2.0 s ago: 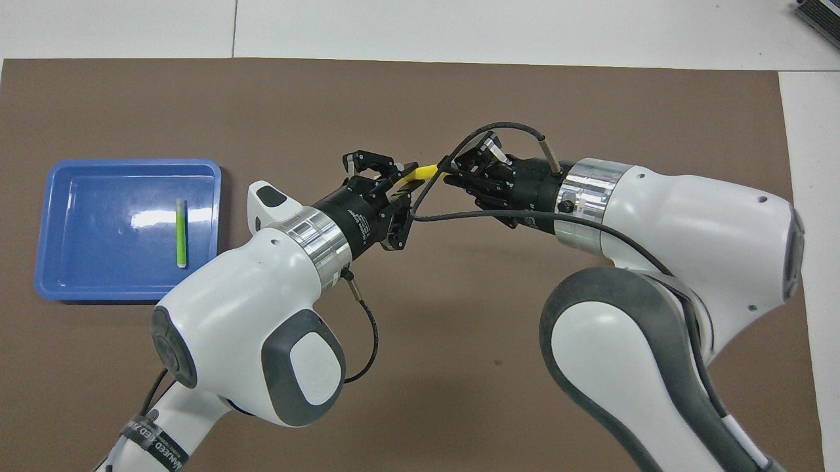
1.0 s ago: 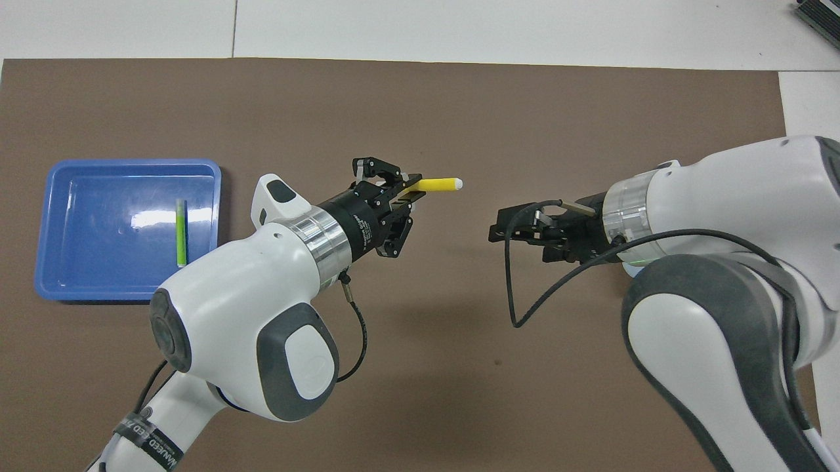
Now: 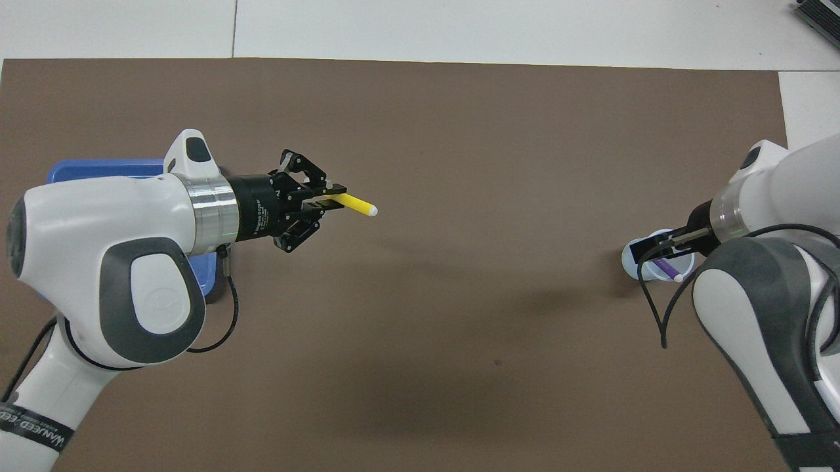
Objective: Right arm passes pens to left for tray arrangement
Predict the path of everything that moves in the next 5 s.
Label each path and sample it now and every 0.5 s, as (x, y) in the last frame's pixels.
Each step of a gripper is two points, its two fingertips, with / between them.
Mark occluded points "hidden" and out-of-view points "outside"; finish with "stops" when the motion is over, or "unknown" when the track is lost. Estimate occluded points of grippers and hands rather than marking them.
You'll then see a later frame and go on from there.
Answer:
yellow pen: (344, 199) (297, 208) (243, 225) (187, 237) (136, 244) (101, 253) (100, 251) (106, 248) (117, 244) (128, 239) (133, 237)
purple pen: (659, 261) (659, 261) (659, 261) (659, 261) (659, 261) (659, 261) (659, 261) (659, 261) (661, 261) (678, 254) (657, 239)
robot's left gripper: (342, 187)/(340, 198) (298, 196)/(294, 207) (243, 210)/(237, 218) (194, 227)/(186, 233) (134, 238)/(124, 241) (100, 250)/(90, 251) (103, 249)/(93, 250) (110, 246)/(100, 246) (122, 240)/(112, 240) (132, 236)/(123, 236) (136, 234)/(128, 235)
robot's right gripper: (693, 244)/(638, 257) (709, 244)/(660, 264) (702, 251)/(656, 272) (701, 260)/(662, 276) (697, 266)/(661, 277) (693, 272)/(661, 279) (685, 274)/(665, 279) (679, 277)/(671, 279) (684, 276)/(676, 278) (707, 265)/(697, 269) (693, 255)/(683, 259)

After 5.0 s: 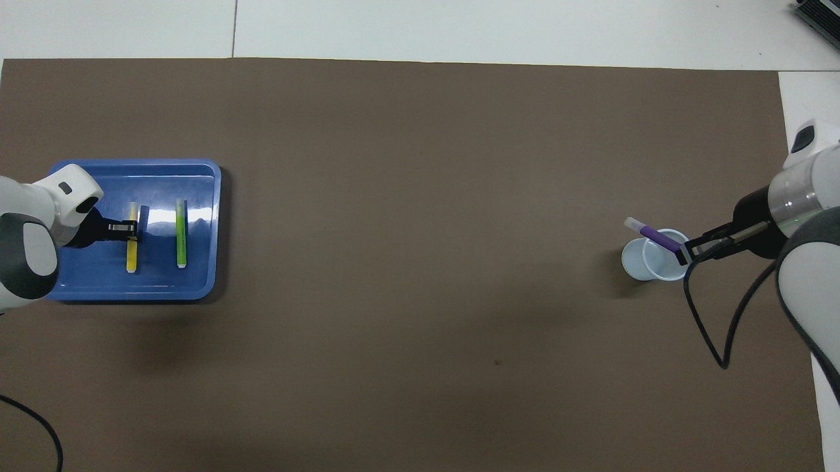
purple pen: (660, 240) (561, 225) (476, 218) (408, 203) (395, 200) stops
robot's left gripper: (136, 234)/(127, 235) (137, 234)/(127, 234) (142, 232)/(118, 232) (143, 221)/(118, 223) (160, 190)/(135, 202) (192, 157)/(176, 184) (245, 145)/(237, 181) (286, 141)/(287, 184) (351, 153)/(357, 196) (396, 170)/(402, 219) (404, 176)/(409, 217)
robot's right gripper: (695, 255)/(685, 259) (587, 246)/(578, 245) (493, 243)/(484, 240) (427, 228)/(418, 223) (414, 231)/(405, 226) stops

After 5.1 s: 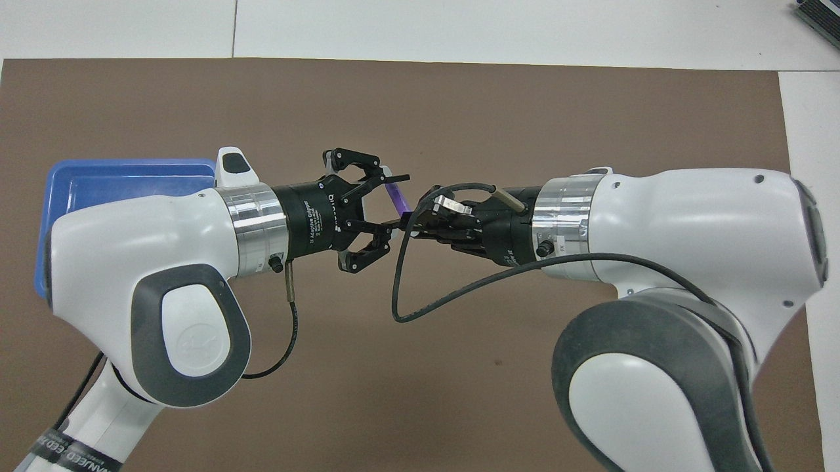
purple pen: (398, 201) (399, 203) (400, 204) (399, 206) (397, 212) (395, 213) (370, 213) (321, 220) (258, 231) (180, 237) (110, 239)
robot's left gripper: (403, 175)/(408, 216) (405, 186)/(407, 207) (406, 189)/(408, 207) (406, 190)/(407, 209) (408, 200)/(408, 214) (403, 201)/(403, 214) (379, 201)/(378, 214) (333, 208)/(330, 220) (268, 223)/(262, 232) (191, 232)/(183, 238) (111, 245)/(102, 248)
robot's right gripper: (415, 230)/(406, 224) (418, 224)/(410, 218) (420, 223)/(411, 217) (419, 225)/(411, 219) (431, 224)/(412, 210) (465, 223)/(422, 187) (543, 214)/(497, 194) (620, 236)/(563, 239) (662, 244)/(603, 246) (703, 234)/(642, 239) (707, 216)/(645, 223)

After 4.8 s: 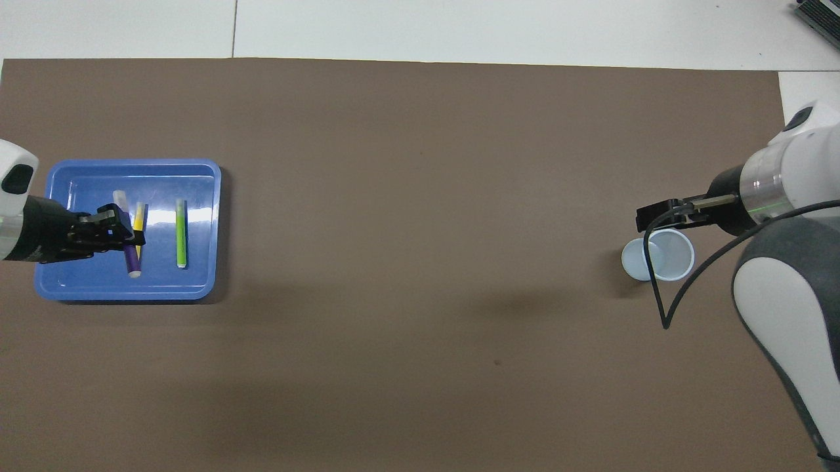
purple pen: (127, 236) (90, 242) (78, 237) (84, 234) (91, 230) stops
robot's left gripper: (142, 236)/(133, 241) (97, 246)/(88, 249) (84, 242)/(74, 244) (90, 237)/(81, 237) (97, 234)/(88, 235) (97, 230)/(86, 230) (110, 228)/(70, 228) (102, 212)/(59, 212) (98, 186)/(48, 188) (111, 165)/(59, 170) (115, 155)/(59, 162)
robot's right gripper: (705, 219)/(643, 225) (709, 220)/(646, 228) (719, 212)/(656, 225) (723, 213)/(660, 224) (725, 215)/(664, 222) (732, 227)/(670, 235) (743, 230)/(678, 240) stops

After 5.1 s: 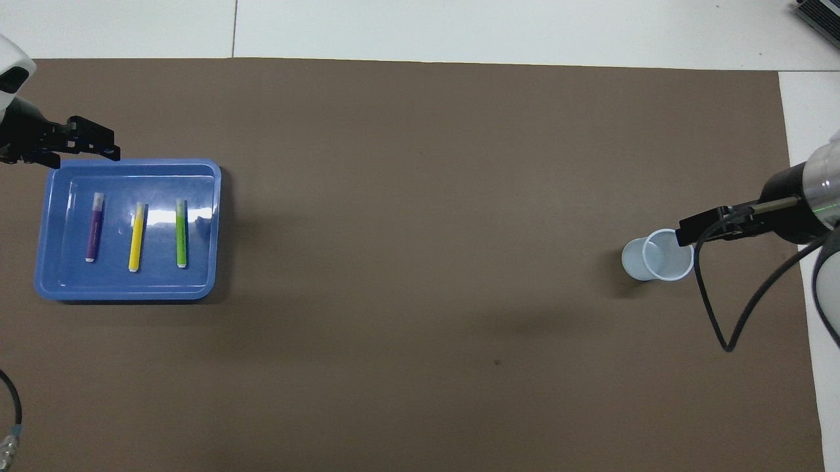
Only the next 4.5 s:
robot's left gripper: (113, 153)/(56, 161) (104, 154)/(40, 161) (95, 169)/(23, 173) (82, 188)/(7, 191) (98, 196)/(25, 199) stops

